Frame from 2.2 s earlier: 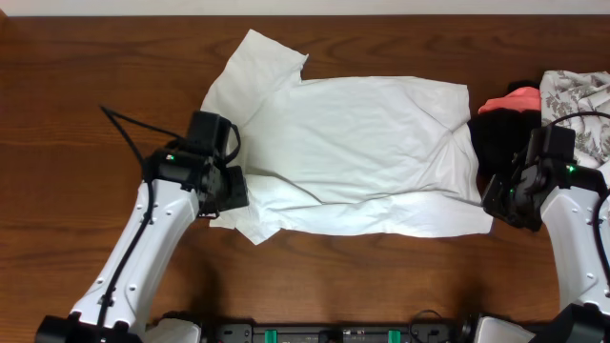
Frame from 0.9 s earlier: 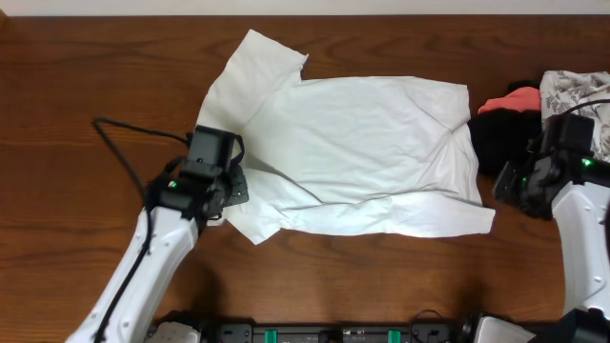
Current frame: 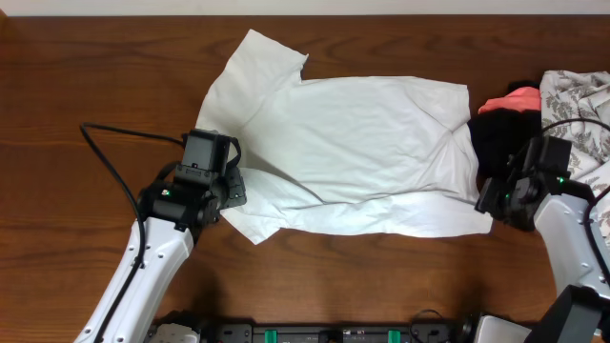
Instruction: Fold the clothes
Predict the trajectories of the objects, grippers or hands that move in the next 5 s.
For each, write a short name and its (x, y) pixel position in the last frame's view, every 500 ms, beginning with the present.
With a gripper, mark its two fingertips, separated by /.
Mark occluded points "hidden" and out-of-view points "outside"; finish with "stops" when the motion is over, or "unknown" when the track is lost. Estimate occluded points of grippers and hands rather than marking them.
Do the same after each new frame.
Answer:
white t-shirt: (335, 151) (335, 151) (335, 151) (334, 148) (335, 139) (334, 130) (337, 150) (330, 104) (321, 41) (320, 88) (321, 133)
robot's left gripper: (226, 183)/(227, 183) (226, 183)/(227, 183) (226, 183)/(227, 183) (226, 183)/(227, 183) (219, 155)/(220, 155) (191, 126)/(192, 126) (176, 123)/(177, 122) (193, 10)/(194, 9) outside (195, 115)/(197, 114) (203, 178)/(209, 177)
robot's right gripper: (480, 200)/(504, 211) (465, 203)/(496, 216) (472, 210)/(481, 213) (476, 216)/(476, 216) (503, 165)/(503, 165) (535, 124)/(535, 124) (537, 111)/(537, 111) (485, 27)/(485, 27) outside (477, 133)/(477, 133) (459, 196)/(459, 196)

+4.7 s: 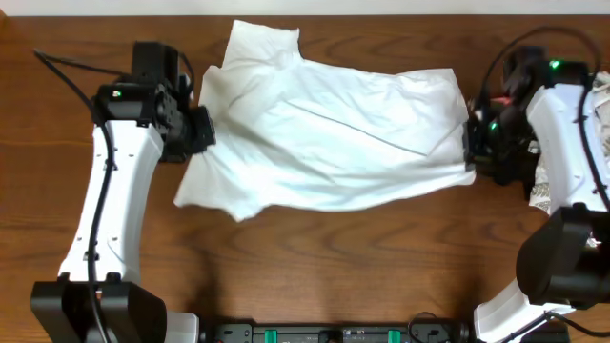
robot's left gripper: (200, 145)/(204, 144) (204, 187)/(209, 186) (185, 202)/(195, 200) (207, 194)/(223, 195) (208, 202)/(223, 203) (218, 205)/(234, 205) (216, 203)/(232, 202) (212, 200)/(228, 198) (219, 195)/(220, 194) (213, 184)/(214, 183) (185, 187)/(186, 187)
robot's right gripper: (467, 170)/(467, 170) (458, 200)/(458, 200) (457, 194)/(457, 194) (457, 192)/(457, 192) (457, 192)/(457, 192) (457, 192)/(457, 192) (457, 192)/(457, 192) (457, 193)/(457, 193) (457, 193)/(457, 193) (457, 193)/(457, 193) (460, 183)/(460, 183)

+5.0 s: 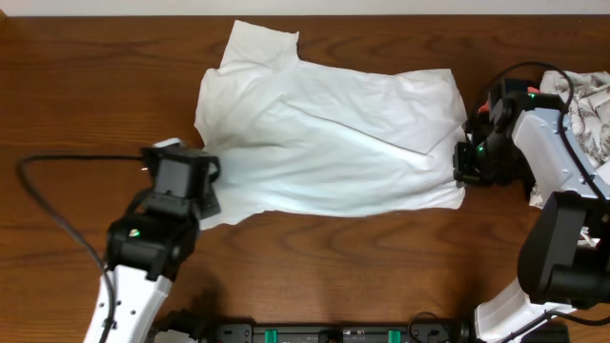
white t-shirt: (318, 134) (309, 131) (309, 125) stops
robot's left gripper: (185, 187)/(186, 187) (175, 188)/(176, 188) (182, 158)/(183, 158) (187, 125)/(188, 124) (180, 134)/(194, 128) (173, 128)/(195, 120) (186, 135)/(207, 128) (196, 140)/(218, 134) (197, 140)/(219, 134) (197, 128)/(219, 122) (207, 137)/(228, 131)
robot's right gripper: (460, 183)/(460, 183) (467, 173)/(467, 173) (464, 140)/(464, 140) (461, 121)/(461, 121) (447, 138)/(447, 138) (445, 144)/(447, 144) (452, 124)/(454, 124) (448, 128)/(451, 128) (452, 126)/(469, 128) (436, 114)/(445, 114) (417, 138)/(423, 139)

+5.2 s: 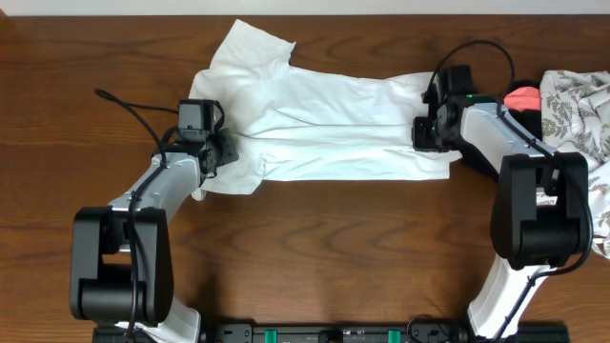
white t-shirt: (312, 122) (316, 130) (317, 135) stops
robot's left gripper: (209, 148)/(230, 142) (202, 170)/(223, 165) (198, 175)/(219, 169) (189, 144)/(212, 137) (187, 113)/(217, 106) (182, 50)/(217, 45) (195, 47)/(228, 47) (209, 42)/(239, 45) (219, 47)/(248, 50) (224, 62)/(251, 64) (241, 63)/(246, 64)
robot's right gripper: (421, 145)/(425, 145) (431, 157)/(436, 158) (433, 166)/(438, 166) (432, 166)/(436, 166) (425, 160)/(436, 161) (450, 75)/(484, 79) (433, 98)/(462, 103) (427, 94)/(456, 98) (420, 95)/(448, 99) (425, 98)/(442, 101) (431, 104)/(432, 104)

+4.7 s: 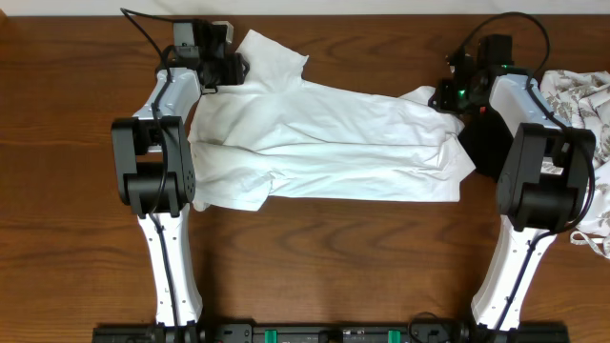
white t-shirt: (317, 138) (317, 138) (317, 138) (318, 138) (318, 138) (318, 138) (318, 138) (319, 139) (320, 142) (321, 146) (321, 154)
robot's left gripper: (233, 63)/(246, 64) (242, 63)/(245, 63) (235, 65)/(236, 65) (229, 50)/(230, 50) (226, 56)/(228, 56) (213, 52)/(233, 51) (220, 73)/(238, 72) (236, 74)/(237, 74) (231, 89)/(232, 88) (215, 82)/(215, 82) (217, 101)/(217, 101)
robot's right gripper: (431, 103)/(433, 104) (431, 104)/(432, 105) (432, 105)/(432, 105) (436, 96)/(436, 96) (438, 96)/(438, 96) (438, 97)/(438, 97) (438, 97)/(438, 97) (438, 97)/(438, 97) (437, 101)/(437, 101) (443, 100)/(443, 100) (442, 118)/(442, 118)

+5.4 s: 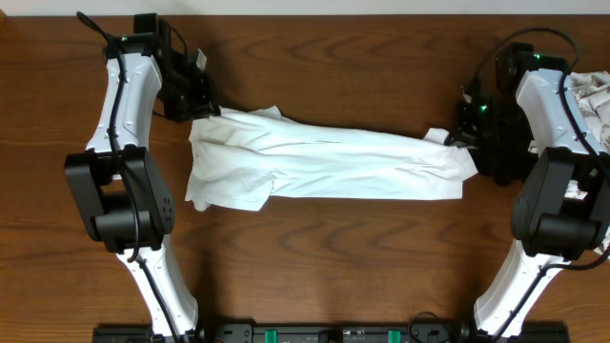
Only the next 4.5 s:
white t-shirt: (320, 161) (320, 164) (320, 164) (321, 164) (325, 166) (328, 168) (328, 168) (326, 169) (318, 169) (302, 168)
robot's left gripper: (217, 112)/(218, 112) (210, 129)/(211, 129) (210, 134)/(211, 134) (210, 135)/(211, 135) (211, 135)/(212, 135) (206, 156)/(217, 152) (210, 143)/(222, 139) (248, 140)/(256, 139) (243, 172)/(251, 171) (211, 167)/(219, 164)
robot's right gripper: (447, 145)/(449, 146) (449, 152)/(459, 156) (437, 117)/(445, 120) (412, 155)/(419, 156) (434, 161)/(445, 164) (436, 159)/(448, 163) (436, 159)/(448, 163) (435, 160)/(447, 164) (432, 160)/(444, 164) (412, 159)/(424, 163)

